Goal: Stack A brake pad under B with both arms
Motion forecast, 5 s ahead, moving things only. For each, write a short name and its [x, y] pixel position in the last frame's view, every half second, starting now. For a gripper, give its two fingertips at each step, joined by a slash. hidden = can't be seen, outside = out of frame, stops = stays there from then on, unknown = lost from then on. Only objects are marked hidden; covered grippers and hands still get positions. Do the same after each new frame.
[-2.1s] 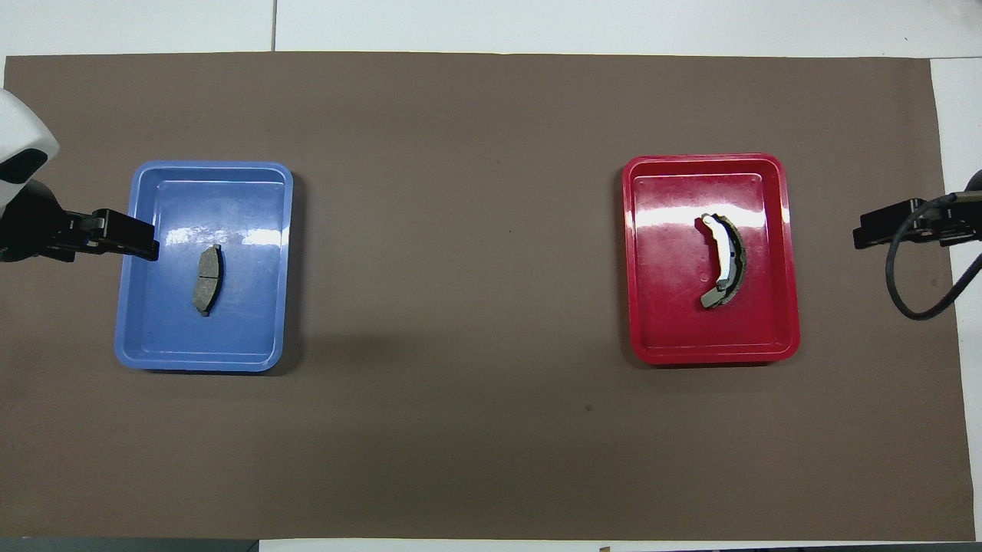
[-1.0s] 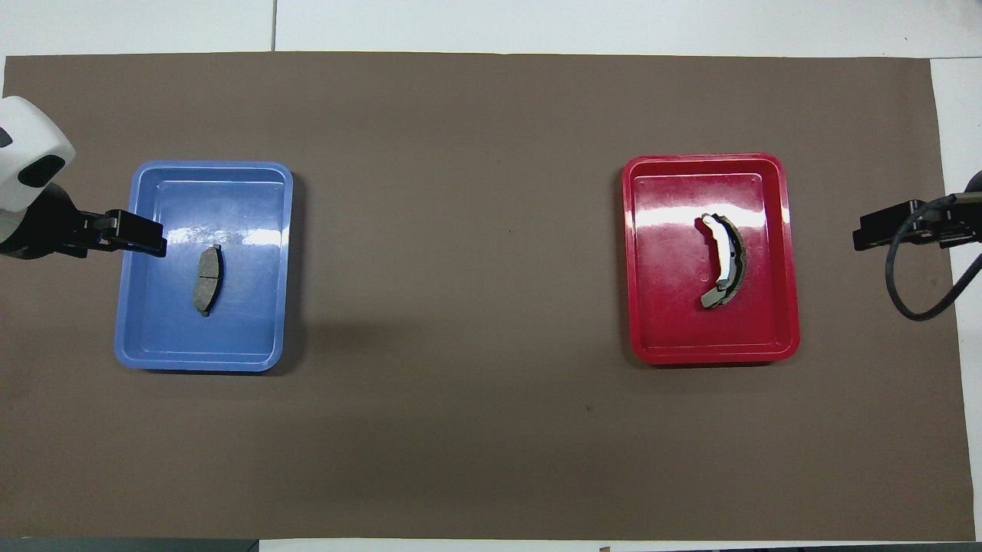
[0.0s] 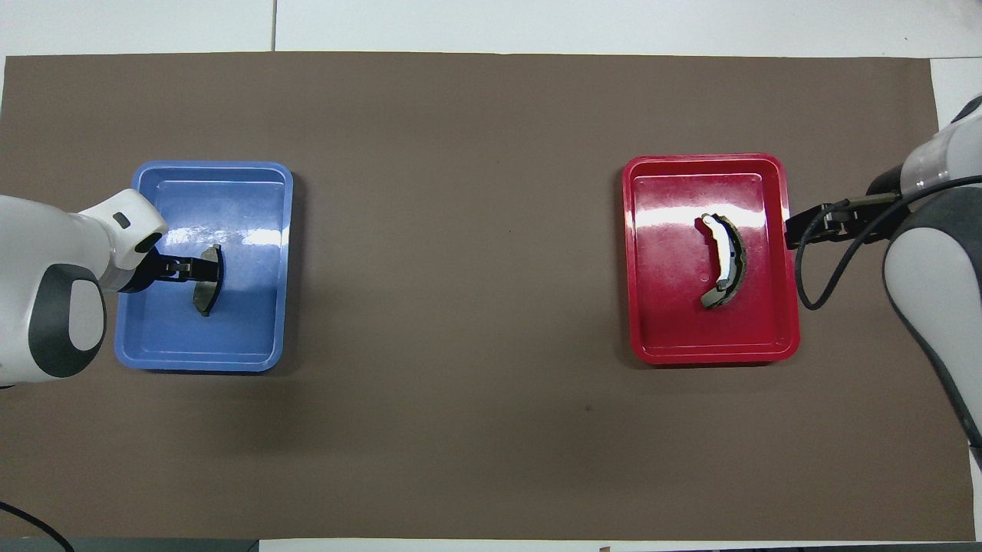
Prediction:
small dark brake pad: [207, 279] [207, 279] [207, 279] [206, 276] [210, 254] [272, 232] [350, 242] hidden hidden hidden hidden
curved silver brake shoe: [723, 261] [723, 261] [723, 261] [723, 261] [723, 261] [723, 261] [723, 261] [727, 256] [739, 243] [745, 237] [743, 237]
robot's left gripper: [210, 272]/[154, 271] [227, 286]/[175, 284] [229, 285]/[185, 284] [220, 285]/[195, 285] [200, 257]/[176, 256] [281, 225]/[255, 226] [399, 253]/[373, 257] [472, 277]/[447, 282] [515, 280]/[492, 284] [524, 285]/[503, 289] [524, 259]/[492, 266]
robot's right gripper: [857, 235]/[786, 240] [793, 248]/[731, 252] [770, 253]/[714, 257] [752, 256]/[705, 260] [745, 257]/[707, 262] [742, 258]/[711, 262] [741, 259]/[717, 263] [741, 257]/[717, 261] [755, 240]/[729, 244] [764, 234]/[738, 237] [764, 233]/[738, 237]

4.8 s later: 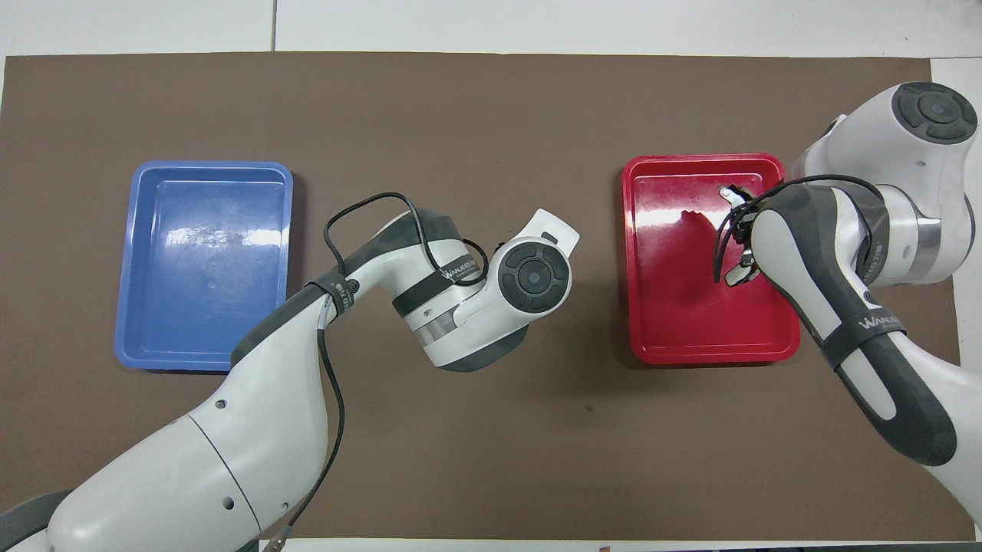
curved silver brake shoe: [744, 236] [739, 238] [704, 238] [621, 238] [532, 251] [519, 264] [509, 272] stops
robot's left gripper: [522, 275]/[499, 279] [516, 246]/[477, 256] [476, 219]/[418, 232] [339, 202]/[266, 207] [161, 204]/[77, 207] [172, 220]/[90, 223] [175, 222]/[94, 225] [169, 218]/[87, 222] [155, 216]/[71, 220] [137, 226]/[50, 232] [138, 229]/[52, 234]
robot's right gripper: [764, 232]/[738, 236] [763, 234]/[737, 237] [725, 233]/[700, 237] [639, 234]/[613, 240] [552, 250]/[527, 255] [541, 260]/[517, 266] [534, 263]/[511, 271] [530, 265]/[507, 272] [528, 267]/[505, 275] [530, 267]/[488, 281] [558, 243]/[503, 255]

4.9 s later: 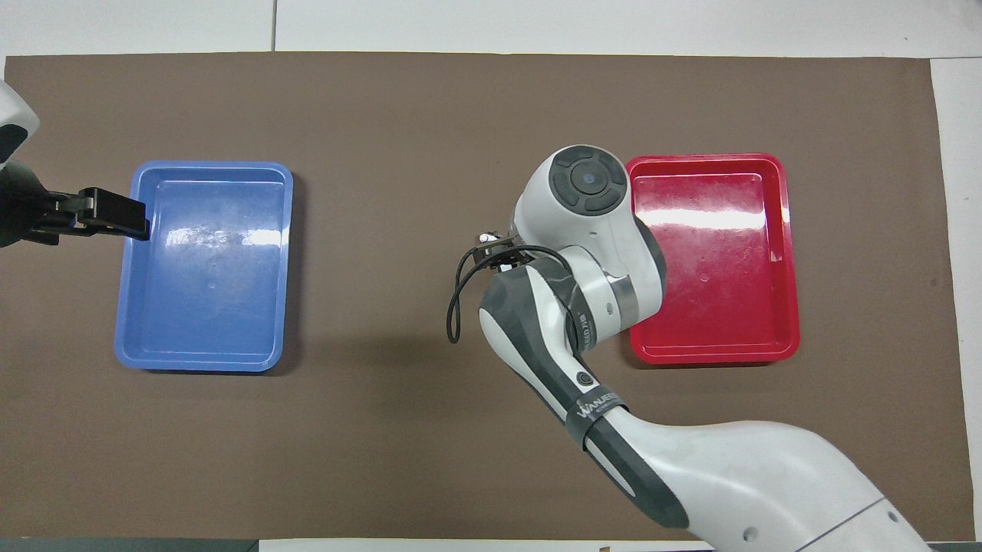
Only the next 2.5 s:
robot's right gripper: [547, 248]/[493, 261] [687, 219]/[624, 223] [846, 232]/[772, 225] [928, 252]/[849, 248] [961, 266]/[878, 263] [975, 268]/[891, 264]

